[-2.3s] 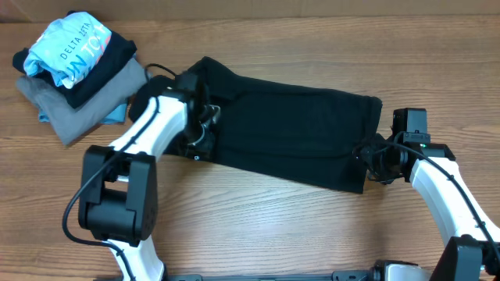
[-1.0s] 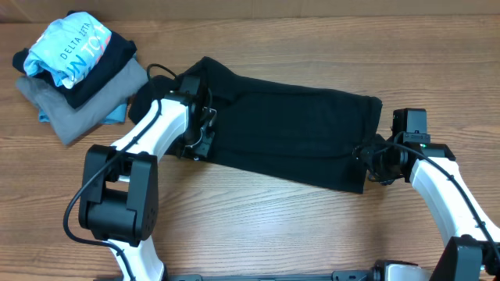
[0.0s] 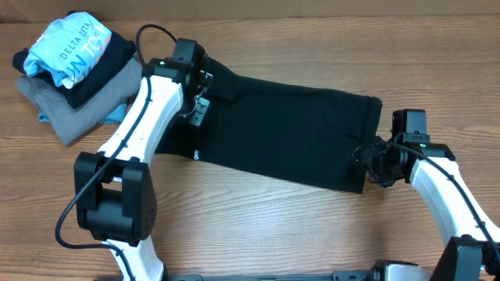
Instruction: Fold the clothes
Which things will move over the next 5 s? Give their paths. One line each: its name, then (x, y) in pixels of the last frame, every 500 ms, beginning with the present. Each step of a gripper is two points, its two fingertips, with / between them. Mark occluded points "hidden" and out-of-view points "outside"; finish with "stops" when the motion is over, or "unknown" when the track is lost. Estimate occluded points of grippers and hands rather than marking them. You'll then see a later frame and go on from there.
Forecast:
robot's left gripper: (175, 115)/(193, 122) (164, 132)/(177, 135) (165, 126)/(178, 127) (148, 133)/(165, 133) (159, 127)/(164, 126) (161, 114)/(161, 114) (150, 97)/(169, 94) (191, 118)/(202, 119) (200, 128)/(203, 129) (203, 100)/(204, 101) (180, 114)/(203, 119)

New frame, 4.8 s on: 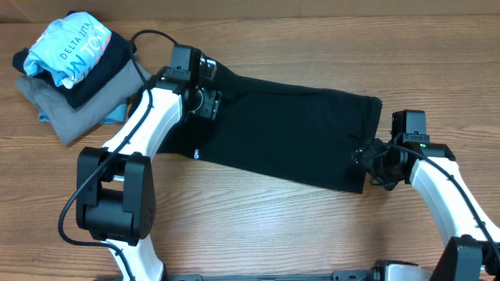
robot's left gripper: (190, 101)/(214, 107) (181, 116)/(181, 116) (188, 116)/(188, 116) (171, 125)/(181, 126) (145, 143)/(155, 142) (145, 143)/(155, 142) (145, 143)/(155, 142) (144, 143)/(155, 142) stops
robot's right gripper: (354, 156)/(374, 174) (355, 157)/(375, 175) (355, 157)/(375, 174) (358, 165)/(380, 183) (349, 161)/(362, 171) (348, 144)/(361, 151) (352, 135)/(364, 141) (348, 137)/(352, 139) (353, 139)/(358, 141) (353, 137)/(365, 142) (353, 143)/(354, 144)

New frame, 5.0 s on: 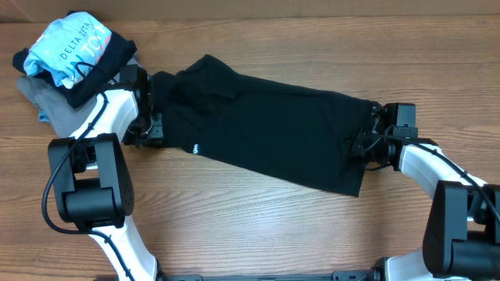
black t-shirt: (262, 127) (262, 127) (262, 127) (262, 127) (262, 127) (262, 127) (262, 127) (262, 127) (262, 127) (264, 127) (274, 125)
robot's left gripper: (140, 143)/(155, 142) (138, 143)/(156, 142) (137, 143)/(157, 141) (137, 143)/(157, 141) (137, 143)/(158, 141) (134, 143)/(164, 140) stops
robot's right gripper: (353, 143)/(354, 144) (356, 143)/(356, 143) (354, 137)/(366, 142) (351, 143)/(355, 144) (352, 150)/(353, 150) (366, 147)/(366, 147) (368, 137)/(380, 143) (352, 132)/(363, 138) (351, 140)/(352, 140) (357, 140)/(357, 140) (376, 143)/(376, 143)

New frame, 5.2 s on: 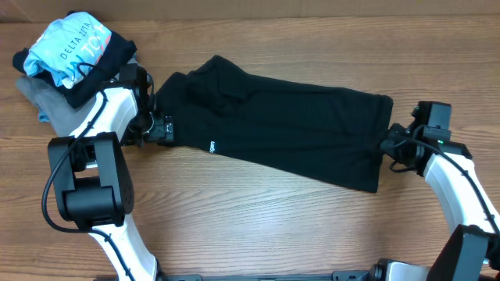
robot's left gripper: (136, 144)/(168, 141) (138, 146)/(171, 142) (149, 127)/(182, 124) (154, 126)/(186, 122) (162, 123)/(194, 122) (162, 121)/(194, 121) (162, 121)/(194, 121) (162, 121)/(194, 121) (162, 121)/(194, 121) (159, 112)/(192, 113) (159, 109)/(192, 110)
robot's right gripper: (389, 144)/(389, 144) (381, 150)/(393, 159) (372, 168)/(376, 172) (375, 187)/(375, 187) (383, 161)/(394, 170) (373, 146)/(381, 153) (374, 150)/(374, 150) (386, 144)/(386, 144) (392, 141)/(394, 142) (378, 162)/(389, 172) (375, 187)/(376, 187)

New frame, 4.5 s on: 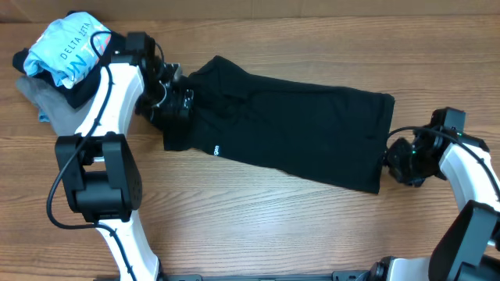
black t-shirt: (280, 125) (284, 129) (288, 132) (288, 132) (286, 132) (274, 135) (266, 139) (266, 148) (265, 156) stops
robot's left gripper: (159, 112)/(192, 113) (159, 109)/(192, 110) (158, 116)/(192, 116) (162, 141)/(193, 142) (172, 143)/(174, 143) (151, 159)/(152, 159) (148, 160)/(152, 160) (144, 177)/(148, 176) (133, 184)/(155, 177) (187, 129)/(209, 131) (209, 137)/(223, 143)
robot's right gripper: (378, 162)/(389, 172) (375, 187)/(376, 187) (393, 202)/(398, 208) (391, 181)/(401, 193) (381, 183)/(391, 195) (372, 195)/(376, 201) (366, 195)/(369, 200) (387, 201)/(387, 201) (390, 190)/(400, 206) (389, 183)/(401, 200) (389, 182)/(401, 200)

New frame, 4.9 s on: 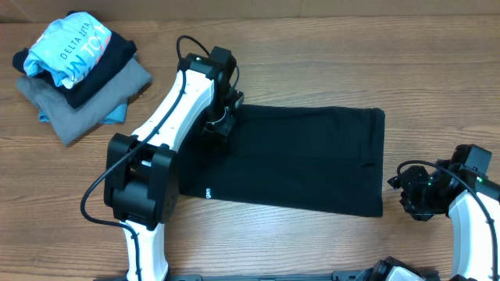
robot's left gripper: (211, 135)/(226, 140) (215, 148)/(217, 149) (223, 144)/(223, 144) (224, 140)/(234, 146) (213, 137)/(213, 137) (222, 150)/(229, 153) (199, 107)/(218, 114) (200, 116)/(214, 118) (207, 118)/(216, 120) (212, 116)/(213, 116) (205, 92)/(206, 92)

